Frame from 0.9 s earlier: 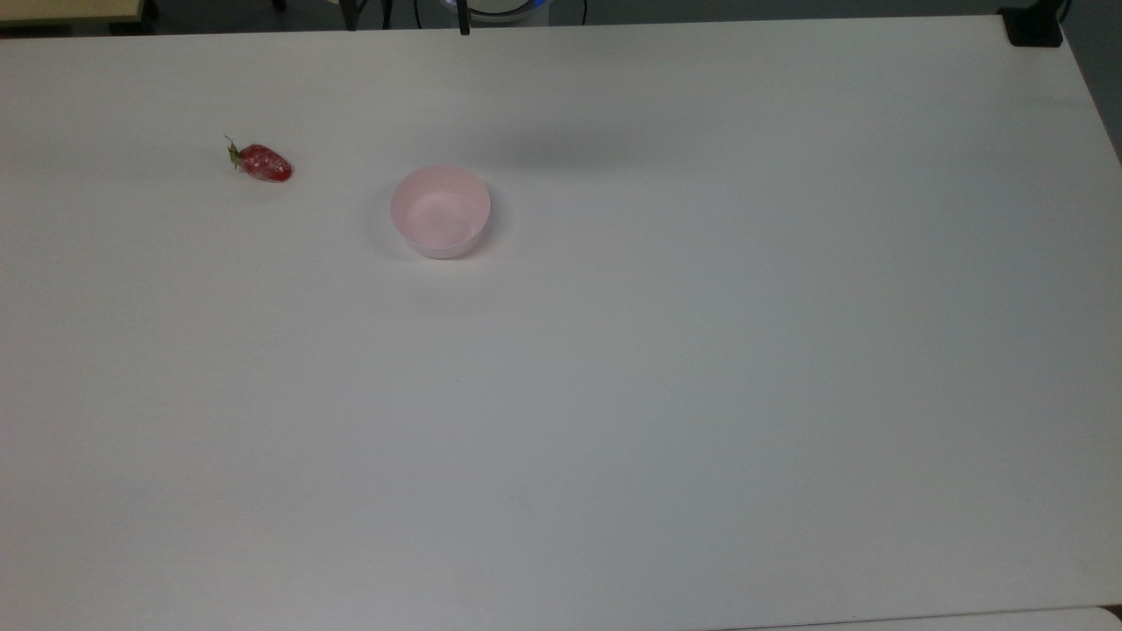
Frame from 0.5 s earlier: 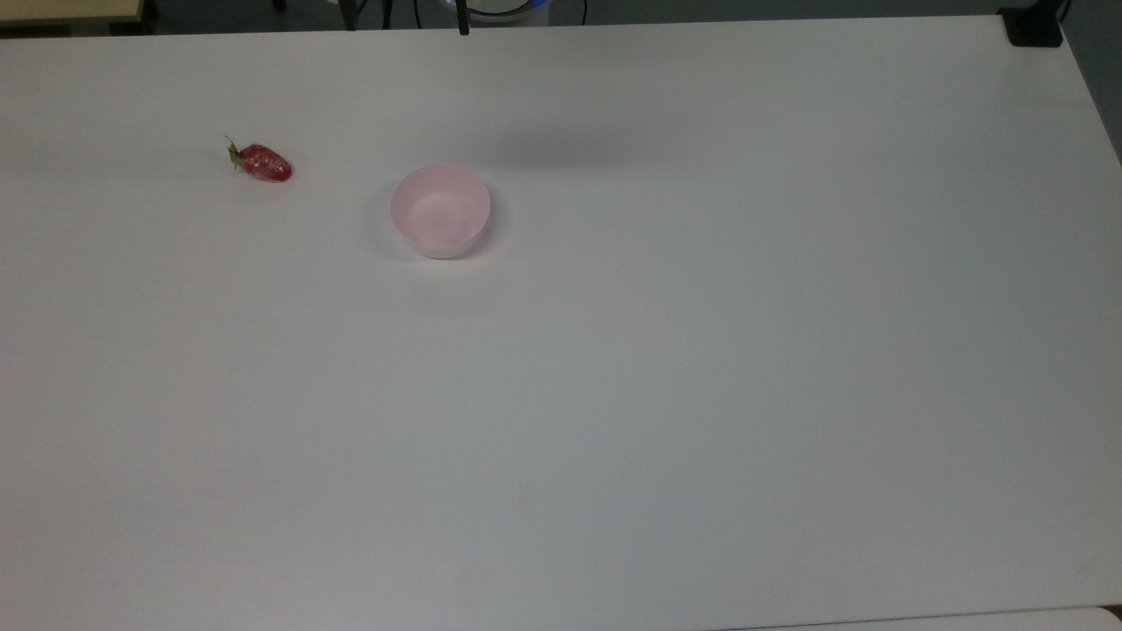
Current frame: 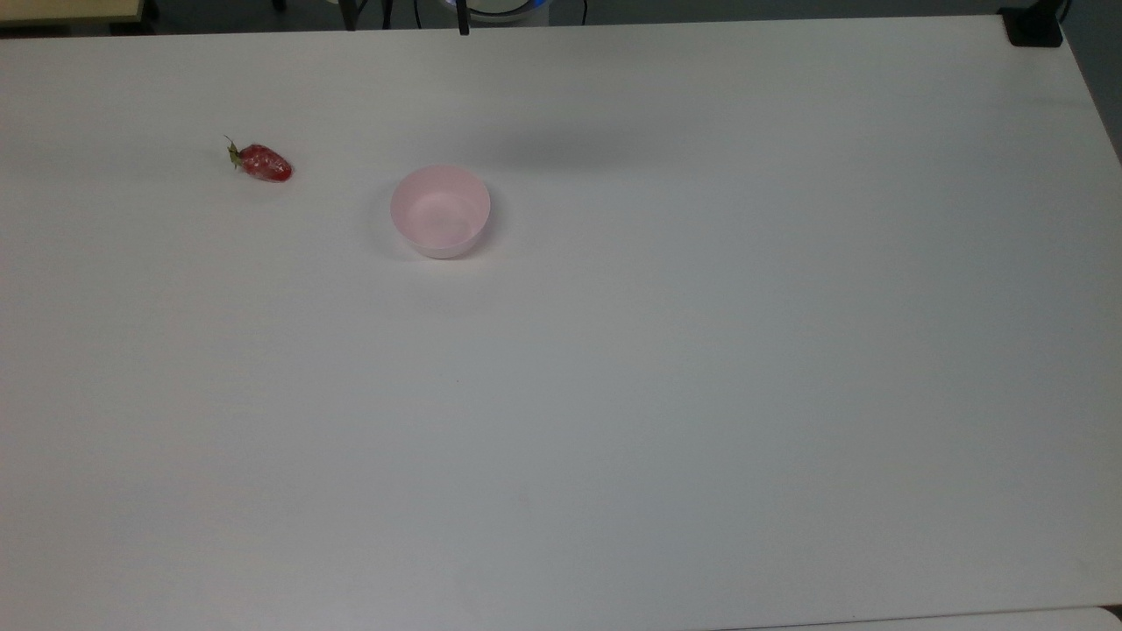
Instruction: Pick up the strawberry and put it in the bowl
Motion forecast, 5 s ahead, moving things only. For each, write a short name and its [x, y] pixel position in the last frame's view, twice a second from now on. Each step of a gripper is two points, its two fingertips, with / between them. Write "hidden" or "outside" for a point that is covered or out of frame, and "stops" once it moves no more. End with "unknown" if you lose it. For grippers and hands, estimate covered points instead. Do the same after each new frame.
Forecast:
red strawberry: [263, 163] [263, 163] [263, 163] [263, 163] [263, 163] [260, 163] [285, 144] [371, 160] [434, 195] [423, 214] [421, 218]
gripper: [358, 24]/[457, 31] [332, 40]/[429, 40] [250, 83]/[331, 64] [223, 160]/[287, 127] [237, 184]/[291, 149] [245, 173]/[272, 157] [257, 151]/[285, 136] [358, 162]/[389, 148] [421, 206]/[451, 197] [416, 211]/[459, 198] [381, 152]/[459, 134]

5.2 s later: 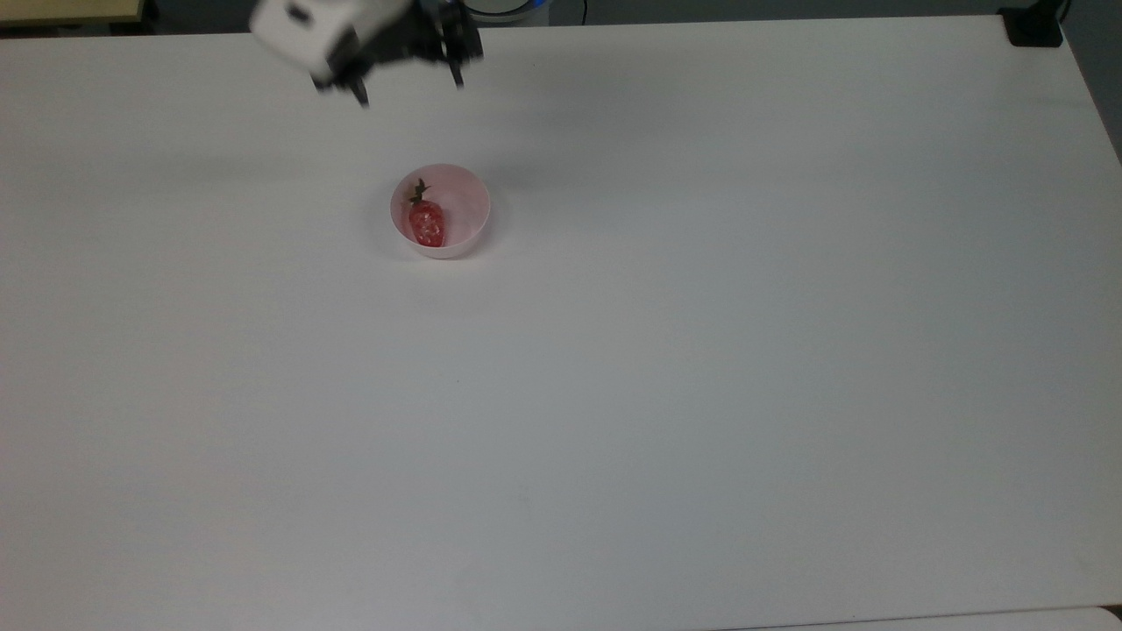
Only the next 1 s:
gripper: [367, 94]/[452, 80] outside outside/[407, 3]

